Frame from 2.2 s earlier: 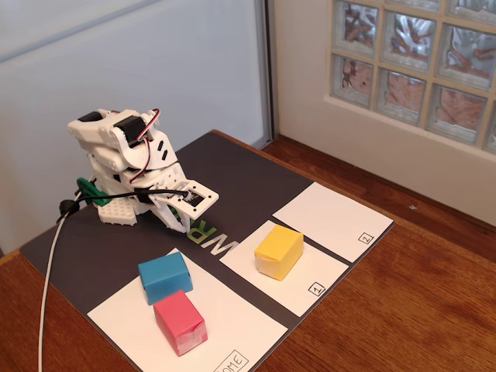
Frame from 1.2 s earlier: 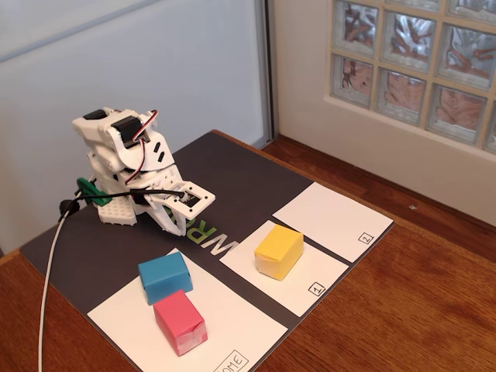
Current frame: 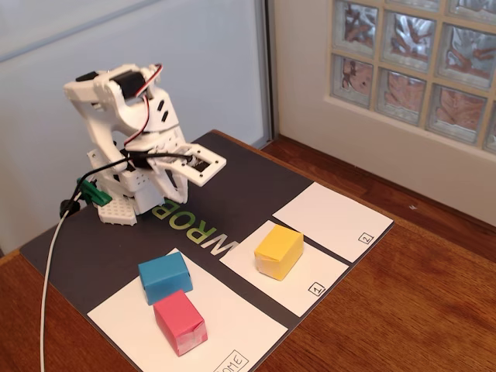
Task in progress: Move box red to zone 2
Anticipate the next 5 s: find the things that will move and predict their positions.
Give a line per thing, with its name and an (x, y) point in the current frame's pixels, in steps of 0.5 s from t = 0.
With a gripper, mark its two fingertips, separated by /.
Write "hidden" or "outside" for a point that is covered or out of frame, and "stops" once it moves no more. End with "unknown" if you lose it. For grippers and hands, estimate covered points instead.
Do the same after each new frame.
red box: (181, 322) (181, 322) (181, 322) (181, 322) (181, 322) (181, 322) (180, 323) (182, 323) (181, 311) (169, 267) (167, 221)
gripper: (192, 194)/(192, 194) (177, 203)/(177, 203) (177, 267)/(177, 267) (195, 280)/(189, 283) (194, 275)/(143, 308) (198, 284)/(152, 315) (199, 295)/(155, 322) (201, 308)/(171, 326) (198, 303)/(175, 317) (183, 259)/(160, 273) (183, 197)/(161, 212)

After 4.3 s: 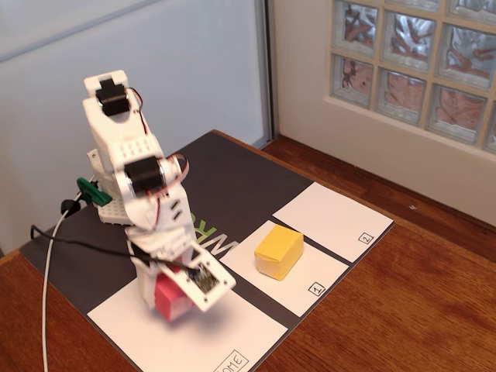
red box: (174, 288) (160, 226) (181, 209) (202, 192) (223, 174) (251, 170) (278, 177) (297, 179) (310, 190) (320, 198) (323, 201)
gripper: (189, 276)/(165, 291) (176, 216)/(152, 230) (208, 174)/(190, 189) (217, 162)/(202, 177) (231, 165)/(217, 179) (262, 165)/(250, 180) (289, 170)/(281, 185) (307, 172)/(298, 187) (321, 184)/(311, 200) (334, 190)/(323, 206) (336, 191)/(326, 208)

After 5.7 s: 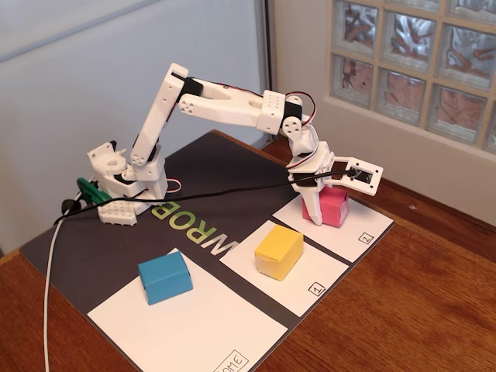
gripper: (337, 197)/(327, 214) (337, 198)/(327, 215) (335, 198)/(322, 223) (339, 189)/(325, 217) (335, 176)/(319, 207) (332, 162)/(313, 195) (321, 150)/(299, 180) (271, 171)/(270, 172) (219, 169)/(219, 169) (220, 168)/(220, 168) (194, 200)/(194, 200)

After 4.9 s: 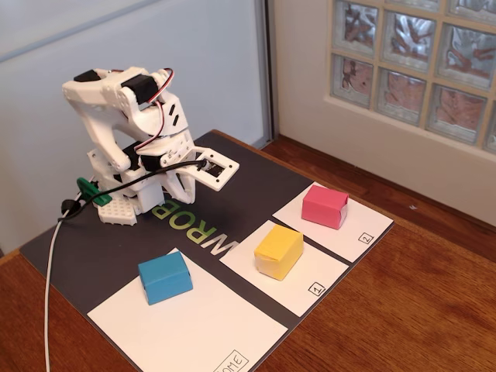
gripper: (198, 195)/(198, 195) (185, 210)/(185, 210) (186, 216)/(186, 216) (190, 219)/(190, 219) (194, 217)/(194, 217) stops

